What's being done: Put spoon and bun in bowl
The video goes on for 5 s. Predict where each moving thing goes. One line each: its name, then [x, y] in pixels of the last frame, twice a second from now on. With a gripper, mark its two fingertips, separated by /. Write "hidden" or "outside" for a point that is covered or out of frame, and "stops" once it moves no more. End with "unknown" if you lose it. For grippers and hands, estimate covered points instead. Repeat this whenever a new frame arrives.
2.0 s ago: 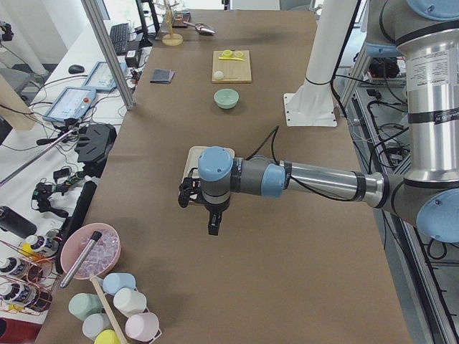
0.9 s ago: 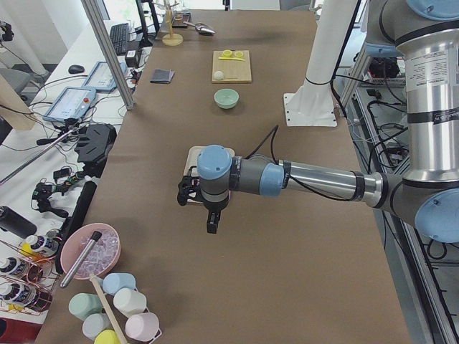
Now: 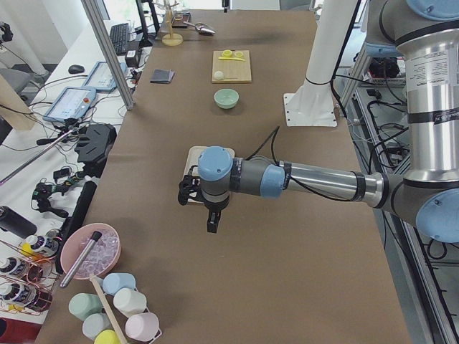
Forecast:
white spoon: hidden hidden hidden [204, 171] [204, 171] [204, 171] [204, 171] [204, 171] [204, 166] [204, 154] [210, 117]
robot's left gripper: [214, 228]/[219, 203] [204, 223]/[212, 199] [195, 202]/[201, 179] [192, 177]/[198, 158] [194, 169]/[198, 152] [196, 172]/[199, 157] [199, 176]/[202, 164] [200, 178]/[202, 168] [200, 174]/[201, 172] [199, 159]/[199, 158] [204, 118]/[205, 117]
robot's right gripper: [224, 13]/[221, 9] [223, 23]/[219, 18] [223, 26]/[219, 22] [222, 36]/[219, 32] [222, 50]/[218, 45] [221, 58]/[218, 53] [219, 62]/[215, 56] [218, 62]/[215, 57] [218, 63]/[215, 57] [217, 63]/[213, 58] [217, 68]/[214, 63]

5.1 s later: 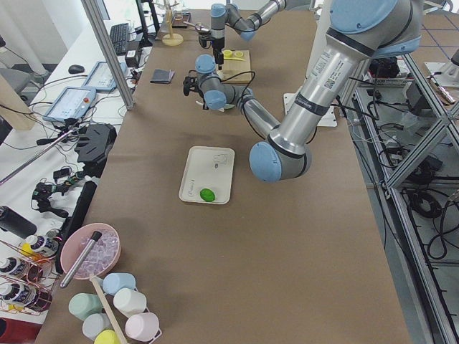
white spoon: [212, 106] [215, 96] [218, 89] [221, 89] [221, 91] [221, 94] hidden hidden hidden hidden [220, 95]
white bun: [219, 75] hidden hidden hidden hidden hidden hidden hidden hidden hidden [231, 98]
robot's left gripper: [208, 108]/[208, 107] [214, 94]/[214, 93] [216, 90]/[216, 89] [220, 91]/[220, 90] [220, 92]/[220, 87] [219, 99]/[221, 84] [217, 119]/[222, 103] [216, 126]/[221, 110] [211, 137]/[216, 121] [198, 163]/[206, 146] [199, 198]/[208, 178]
robot's right gripper: [218, 70]/[215, 64] [218, 74]/[215, 69] [217, 74]/[216, 72] [216, 73]/[216, 73] [214, 71]/[213, 70] [212, 73]/[212, 72] [218, 83]/[218, 82] [221, 87]/[220, 84] [223, 70]/[221, 65] [216, 45]/[213, 39] [211, 27]/[209, 21]

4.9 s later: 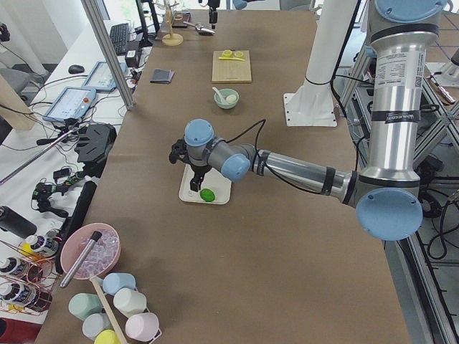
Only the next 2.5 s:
robot's left gripper: [197, 186]/[206, 167] [203, 221]/[211, 199] [204, 227]/[210, 204] [202, 226]/[207, 203] [209, 225]/[213, 201] [212, 224]/[216, 200]
robot's right gripper: [211, 30]/[209, 25] [213, 20]/[211, 15] [217, 16]/[214, 11] stops

